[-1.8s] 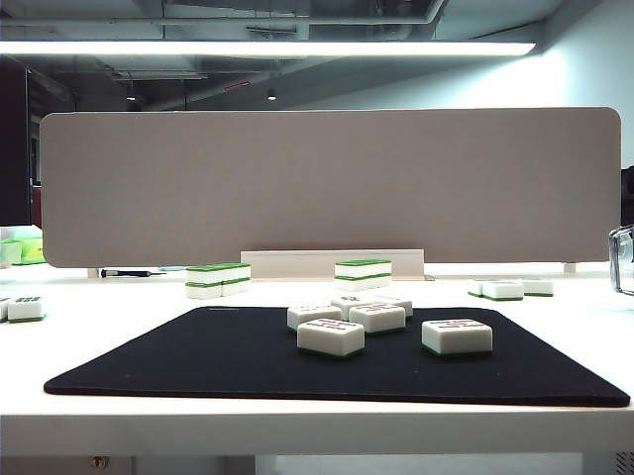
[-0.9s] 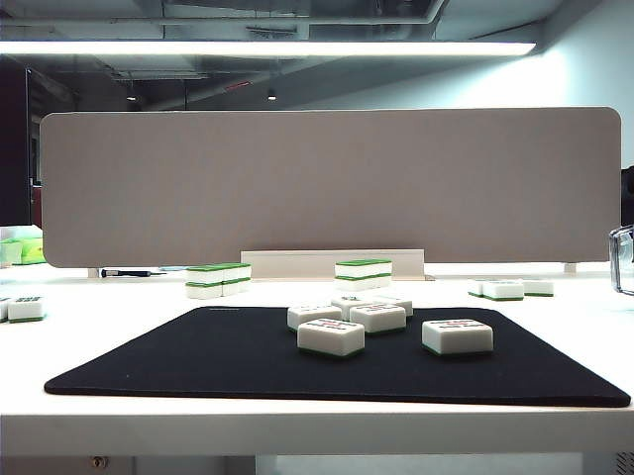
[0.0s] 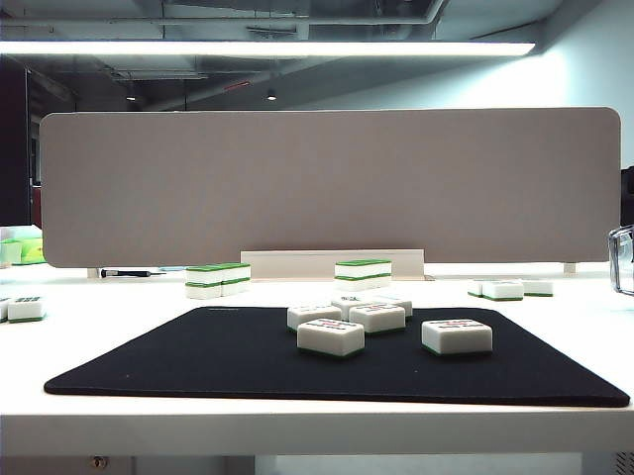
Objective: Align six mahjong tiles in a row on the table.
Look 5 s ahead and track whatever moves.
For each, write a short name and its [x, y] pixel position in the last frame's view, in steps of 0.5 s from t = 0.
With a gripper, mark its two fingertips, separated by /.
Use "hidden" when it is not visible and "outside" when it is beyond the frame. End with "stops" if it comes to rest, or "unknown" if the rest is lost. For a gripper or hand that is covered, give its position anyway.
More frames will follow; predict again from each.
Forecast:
robot's left gripper: outside outside outside outside outside outside outside outside [34, 76]/[36, 74] [148, 99]/[150, 98] [216, 148]/[218, 147]

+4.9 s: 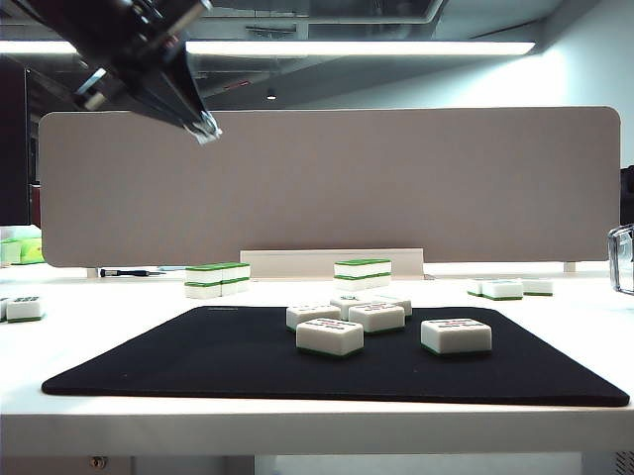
white and green mahjong tile: [353, 309] [353, 309] [353, 309] [353, 309] [353, 309] [353, 309] [350, 309] [348, 308] [331, 290] [289, 237] [228, 282]
robot's left gripper: [211, 138]/[213, 137] [258, 178]/[260, 177] [312, 219]/[314, 219] [323, 251]/[330, 250] [323, 275]/[353, 280] [326, 293]/[352, 304] [333, 297]/[363, 311] [341, 300]/[364, 310] [327, 286]/[346, 291] [286, 235]/[295, 238] [211, 271]/[208, 275]

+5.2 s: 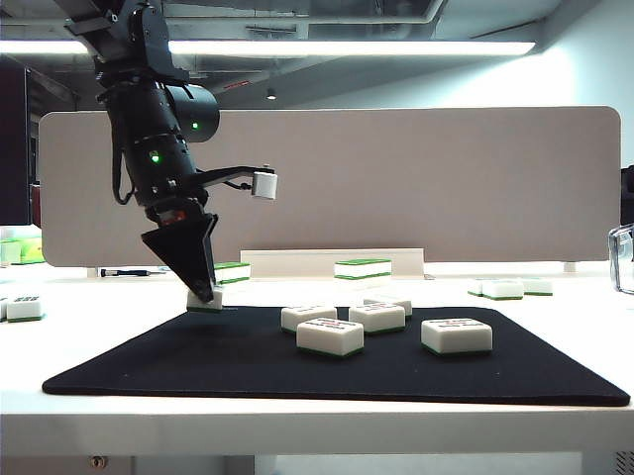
white and green mahjong tile: [205, 299] [216, 312] [218, 313] [218, 313] [218, 313] [218, 313] [218, 313] [218, 313] [218, 313] [216, 313] [209, 313]
white and green mahjong tile: [388, 307] [388, 307] [388, 307] [388, 307] [388, 307] [388, 306] [382, 299] [377, 291] [303, 289] [258, 297] [245, 308]
robot's left gripper: [212, 292]/[208, 301] [222, 306]/[216, 318] [224, 291]/[222, 308] [342, 229]/[376, 230] [356, 274]/[407, 285] [358, 294]/[411, 306] [365, 300]/[402, 306] [365, 293]/[392, 296] [327, 255]/[346, 261] [263, 284]/[269, 295] [243, 298]/[248, 309]

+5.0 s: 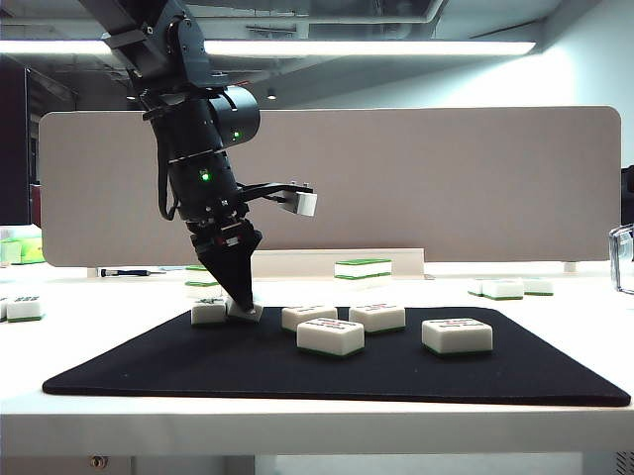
white and green mahjong tile: [308, 319] [308, 319] [308, 319] [308, 319] [308, 319] [309, 306] [310, 308] [312, 309] [312, 309] stops
robot's left gripper: [243, 298]/[248, 309] [244, 297]/[249, 309] [246, 285]/[257, 300] [285, 266]/[310, 264] [295, 316]/[322, 321] [303, 310]/[325, 309] [292, 304]/[330, 300] [297, 273]/[313, 286] [306, 275]/[335, 279] [302, 291]/[334, 292] [294, 300]/[328, 298]

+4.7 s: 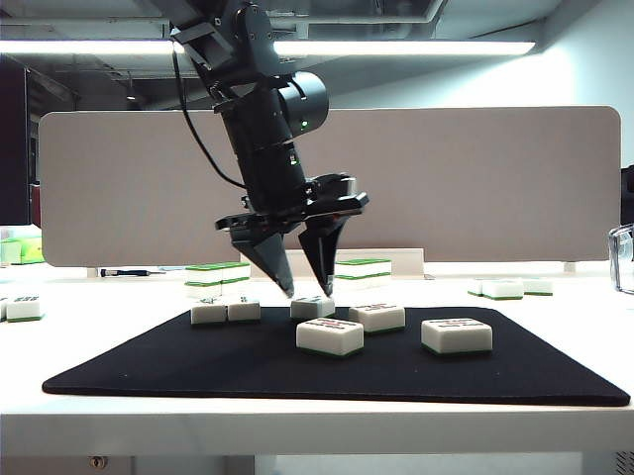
white and green mahjong tile: [312, 309] [322, 309] [324, 309] [323, 308] [311, 304] [282, 307] [271, 308] stops
white and green mahjong tile: [377, 319] [377, 319] [377, 319] [377, 319] [377, 319] [377, 319] [377, 319] [377, 319] [380, 319] [353, 311] [324, 304]
robot's left gripper: [295, 295]/[328, 295] [320, 298]/[355, 289] [306, 278]/[343, 282] [307, 297]/[340, 309] [304, 300]/[324, 310] [266, 302]/[282, 314] [261, 305]/[276, 317] [267, 275]/[290, 289] [367, 300]/[403, 302] [341, 309]/[368, 310] [306, 306]/[335, 301]

